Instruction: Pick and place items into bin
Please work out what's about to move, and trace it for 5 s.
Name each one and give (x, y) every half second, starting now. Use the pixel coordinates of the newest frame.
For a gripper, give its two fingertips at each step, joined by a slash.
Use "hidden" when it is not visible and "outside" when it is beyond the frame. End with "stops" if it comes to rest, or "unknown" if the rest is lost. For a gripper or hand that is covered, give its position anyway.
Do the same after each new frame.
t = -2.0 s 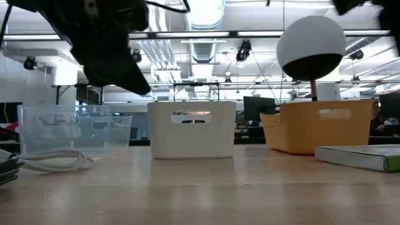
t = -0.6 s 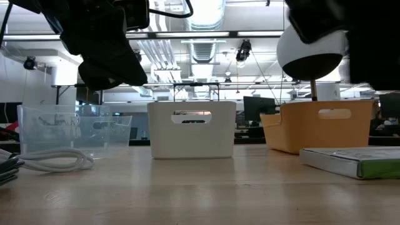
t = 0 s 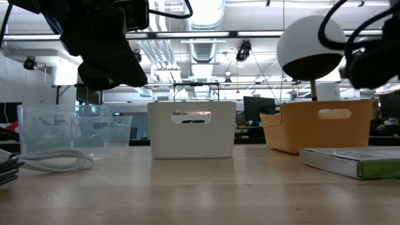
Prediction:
white and green Acer box: (366, 162) (337, 168) (329, 170) (290, 180) (279, 180) (277, 176) (261, 163) (207, 124) (205, 121) (192, 119) (201, 121)
robot's left gripper: (146, 80)/(146, 79) (146, 81)/(146, 79) (145, 80)/(145, 78) (107, 110)/(107, 108) (171, 135)/(174, 127) (197, 155)/(201, 149) (170, 193)/(173, 189) (150, 209)/(153, 206) stops
robot's right gripper: outside (371, 130)/(371, 130) (361, 164)/(361, 164) (328, 155)/(328, 155) (351, 168)/(351, 168) (324, 179)/(324, 179) (307, 154)/(308, 154) (262, 110)/(270, 121) (235, 79)/(255, 109) (212, 39)/(236, 88) (195, 37)/(222, 87)

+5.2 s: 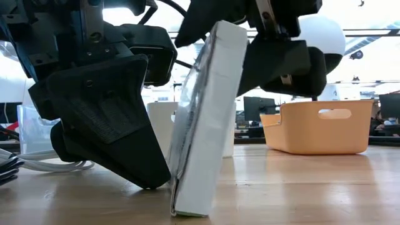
white and green Acer box: (205, 121) (247, 103) (289, 84) (318, 39) (315, 90) (320, 112) hidden hidden hidden hidden hidden
white coiled cable: (36, 161) (36, 161) (36, 161) (36, 161) (36, 161) (36, 161) (36, 161) (36, 161) (36, 161) (36, 161) (34, 152)
robot's left gripper: (150, 209)/(153, 206) (167, 172)/(170, 169) (164, 110)/(166, 106) (158, 92)/(160, 88) (158, 89)/(160, 85) (163, 94)/(165, 91) (148, 96)/(150, 93) (49, 110)/(44, 110) outside (3, 148)/outside outside
robot's right gripper: (182, 48)/(212, 96) (204, 102)/(231, 129) (265, 89)/(270, 95) (317, 37)/(322, 39) (308, 89)/(311, 91) (305, 108)/(315, 112) (319, 84)/(331, 91) (323, 56)/(319, 67) (384, 93)/(364, 99) (380, 95)/(367, 101) (374, 102)/(362, 106)

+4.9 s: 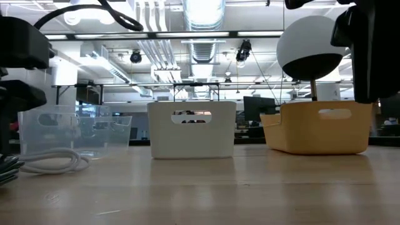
white coiled cable: (33, 162) (39, 114) (47, 66) (55, 99) (63, 125) (72, 144) stops
gray cable bundle: hidden hidden hidden hidden hidden hidden hidden hidden (5, 47) (19, 69) (42, 106)
robot's left gripper: outside (9, 135)/(8, 135) (56, 54)/(56, 53) (79, 93)/(83, 90) (62, 51)/(67, 36) outside outside outside outside (62, 78)/(64, 77) (66, 117)/(76, 113)
robot's right gripper: (373, 100)/(362, 105) (365, 103)/(359, 108) (344, 112)/(344, 115) (327, 123)/(330, 124) (347, 127)/(347, 129) (356, 133)/(352, 133) (365, 144)/(354, 140) (369, 145)/(357, 141) (369, 146)/(357, 141) (359, 145)/(351, 142) (353, 145)/(351, 142)

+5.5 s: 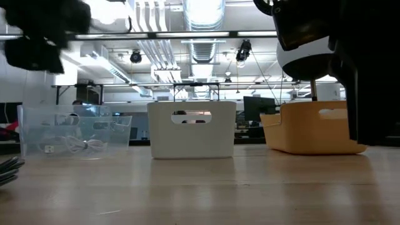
thick black USB cable: (5, 170) (5, 170) (5, 170) (5, 170) (7, 172) (11, 173) (11, 173) (11, 173) (11, 173) (13, 173) (24, 174)
small green box: hidden hidden hidden hidden hidden (71, 81) (184, 119) hidden hidden hidden hidden
robot's left gripper: (65, 70)/(71, 48) outside outside outside outside (98, 55)/(101, 39) (183, 106)/(198, 91) outside outside outside outside
robot's right gripper: (363, 147)/(357, 144) (340, 139)/(328, 138) (379, 143)/(359, 144) (377, 142)/(360, 144) (376, 142)/(361, 144) (382, 116)/(386, 118) outside outside outside outside outside

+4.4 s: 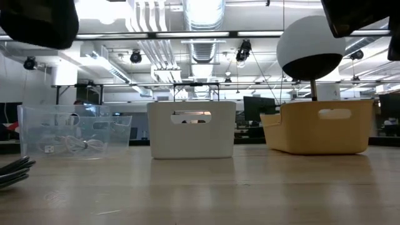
thick black USB cable: (11, 173) (22, 174) (31, 175) (31, 175) (31, 175) (31, 175) (31, 175) (31, 175) (31, 175) (55, 109) (82, 39)
thin black cable bundle: hidden hidden hidden hidden (91, 57) (66, 108) (68, 137) stops
robot's left gripper: outside outside outside (33, 42)/(32, 41) (88, 55)/(88, 54) (80, 104)/(85, 101) outside (42, 85)/outside (42, 165)/outside outside (78, 50)/(78, 49)

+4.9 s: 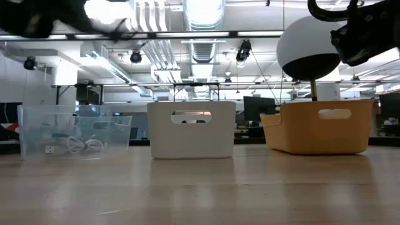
thick black USB cable: (88, 22) (57, 109) (75, 130) (78, 134) stops
robot's left gripper: (90, 25)/(91, 24) (64, 110)/(66, 108) (81, 71)/(93, 52) outside outside outside outside (106, 16)/(103, 7) (117, 20)/(113, 11) (103, 25)/(100, 17) (105, 63)/(104, 55)
robot's right gripper: outside outside outside (318, 17)/(317, 21) (272, 18)/(272, 19) outside outside (282, 10)/(281, 11) (288, 15)/(288, 16) (301, 20)/(301, 21) (305, 57)/(305, 58)

